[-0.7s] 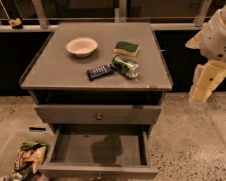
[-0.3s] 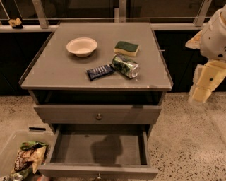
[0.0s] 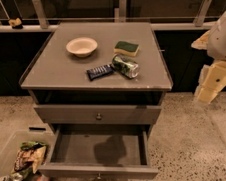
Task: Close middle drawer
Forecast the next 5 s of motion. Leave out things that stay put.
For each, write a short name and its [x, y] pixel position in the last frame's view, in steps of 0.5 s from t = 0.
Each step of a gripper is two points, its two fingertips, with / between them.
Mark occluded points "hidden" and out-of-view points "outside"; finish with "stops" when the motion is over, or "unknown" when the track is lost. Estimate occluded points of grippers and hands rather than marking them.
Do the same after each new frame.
robot gripper: [192, 46]/[200, 105] outside outside outside [189, 132]/[184, 180] [171, 141]/[171, 180] [168, 144]/[169, 180] [163, 150]/[166, 180] [155, 157]/[161, 180] [156, 161]/[163, 180] outside

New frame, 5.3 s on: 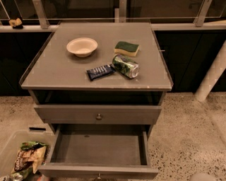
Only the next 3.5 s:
gray drawer with metal knob: [99, 152] [99, 152] [99, 152] [100, 150] [101, 141] [101, 141] [101, 137] [102, 134]
robot gripper: outside outside [145, 179]/[153, 180] [141, 171]/[148, 180] [137, 158]/[143, 180] [136, 158]/[141, 180] [132, 150]/[136, 179] [131, 143]/[133, 178]

